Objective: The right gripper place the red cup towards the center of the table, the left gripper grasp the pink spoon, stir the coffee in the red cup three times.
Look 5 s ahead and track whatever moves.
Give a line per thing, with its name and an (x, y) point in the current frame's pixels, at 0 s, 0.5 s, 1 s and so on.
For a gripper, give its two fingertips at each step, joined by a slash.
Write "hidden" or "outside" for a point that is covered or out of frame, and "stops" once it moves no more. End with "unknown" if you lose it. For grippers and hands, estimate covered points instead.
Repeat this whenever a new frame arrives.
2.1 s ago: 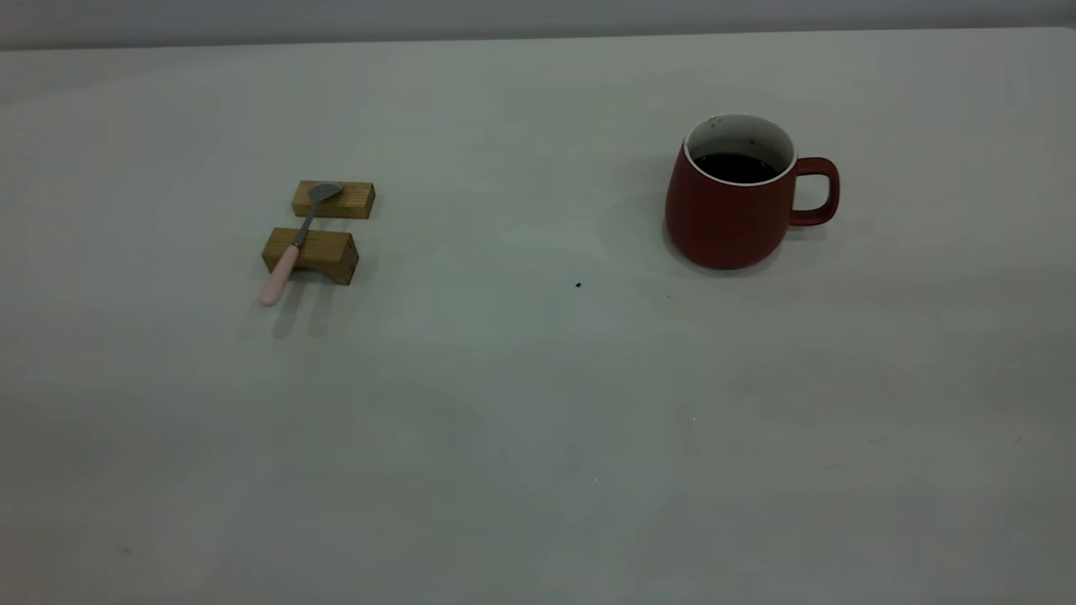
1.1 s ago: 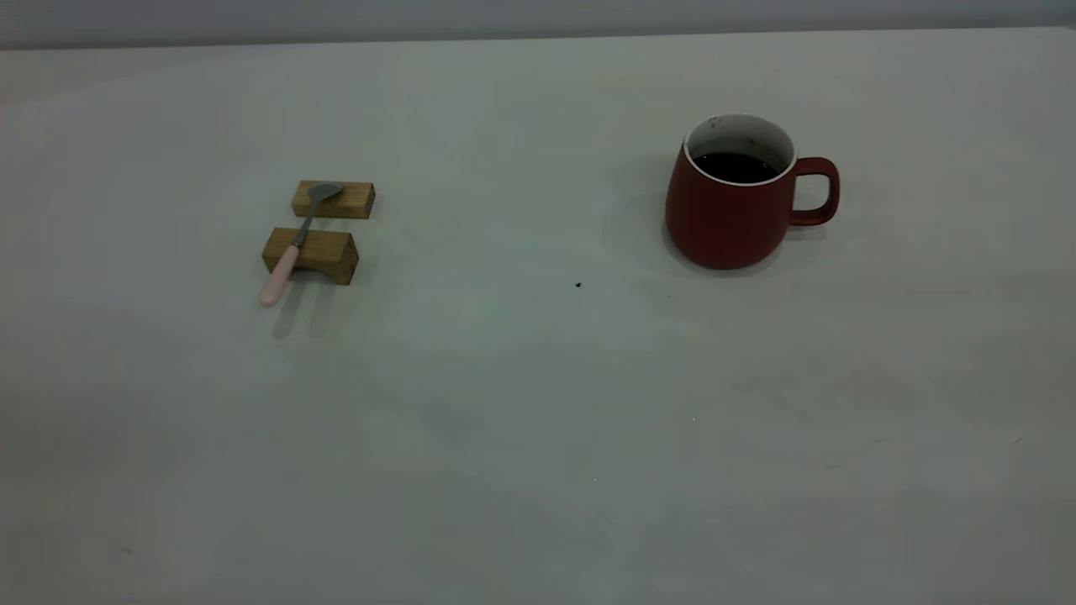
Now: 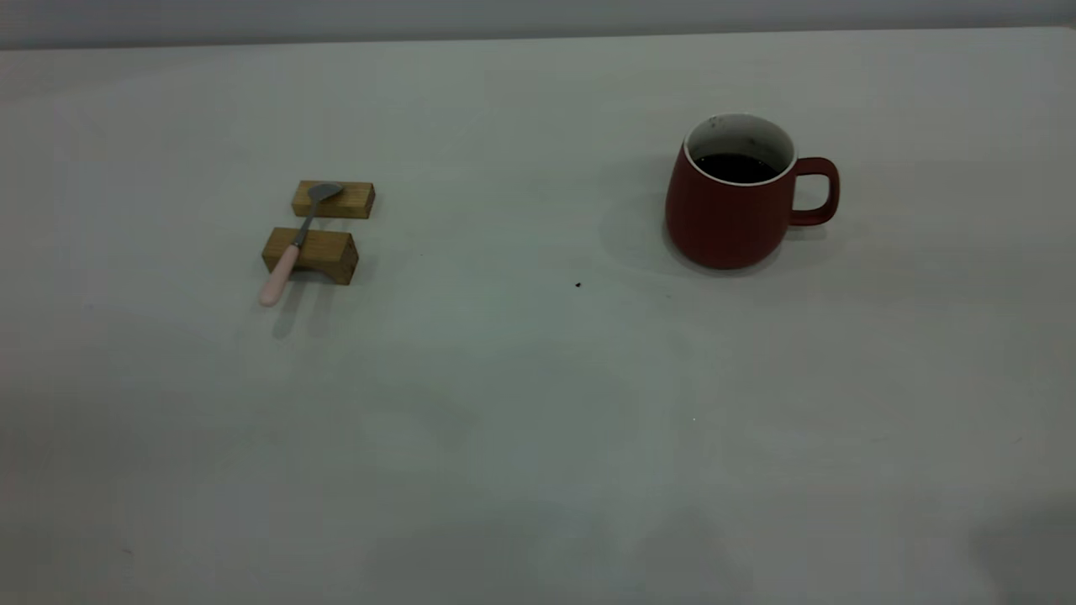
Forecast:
red cup: (741, 192) (741, 192) (741, 192) (726, 189) (692, 184) (591, 194) (561, 201) stops
robot's right gripper: outside (988, 49)/(1049, 4) (868, 152)/(867, 89) (834, 189)/(835, 134) (758, 227)/(756, 173) (641, 229)/(641, 174) (636, 192)/(643, 143) outside outside outside outside

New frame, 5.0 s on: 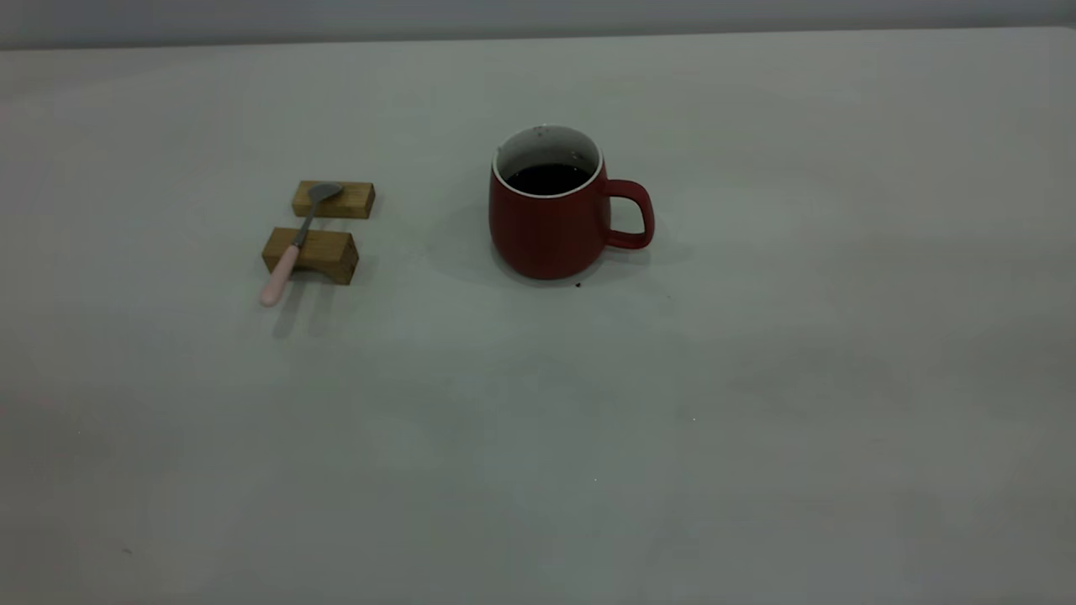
pink-handled spoon: (298, 244) (298, 244) (298, 244) (298, 244) (298, 244) (298, 244) (298, 244) (298, 244) (298, 245) (380, 82) (506, 8)
robot's left gripper: outside outside outside outside outside outside/(76, 191) (199, 238)/(273, 244) (253, 270)/(323, 272) (281, 285)/(307, 284) (412, 115)/(426, 100) outside

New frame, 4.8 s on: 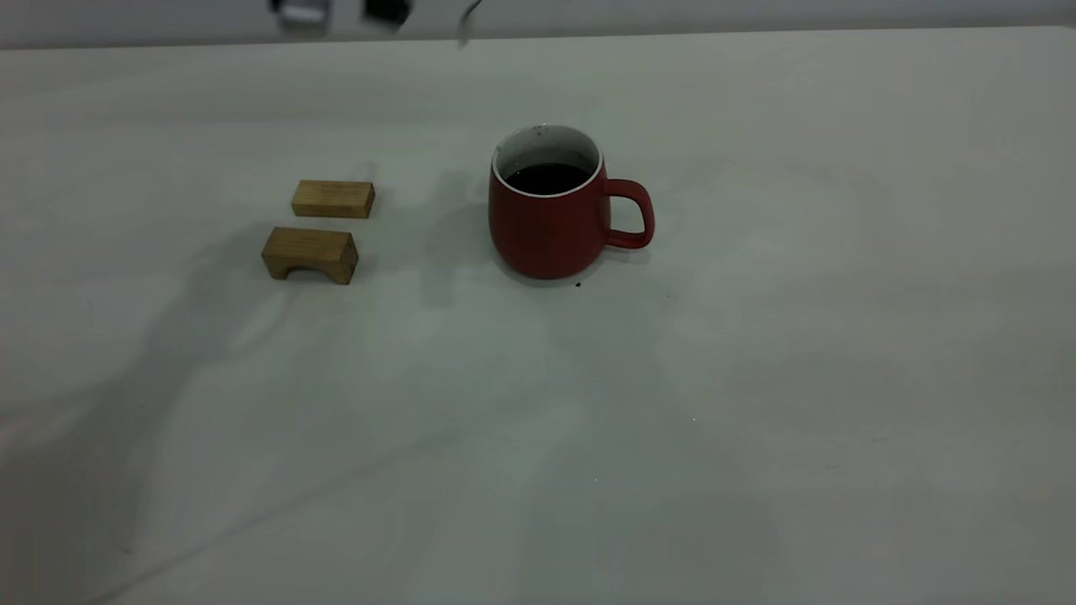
pink-handled spoon: (474, 7) (540, 10) (575, 87) (579, 93) (574, 106) (560, 130) (600, 122) (541, 146) (557, 155) (574, 163) (581, 165)
robot's left gripper: outside outside (627, 27)/(618, 19) (593, 94)/(585, 87) (637, 86)/(630, 78) (587, 100)/(581, 92) (643, 118)/(638, 110) (569, 122)/(565, 114) (631, 124)/(627, 116) (627, 146)/(624, 134) (530, 147)/(563, 94)

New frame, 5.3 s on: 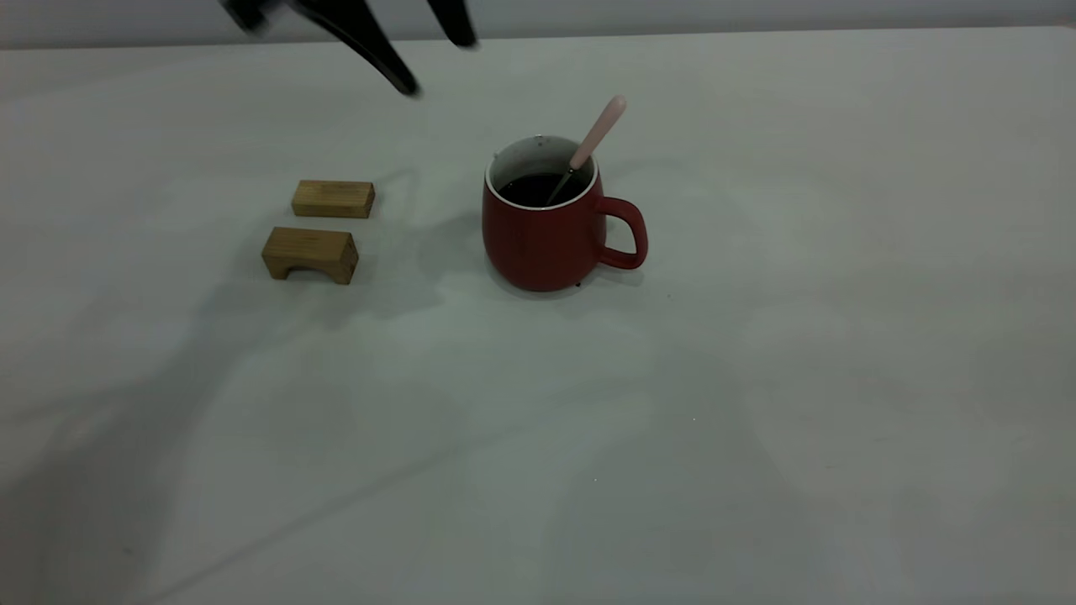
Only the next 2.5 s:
robot's left gripper: (407, 92)/(467, 44) outside outside outside outside outside

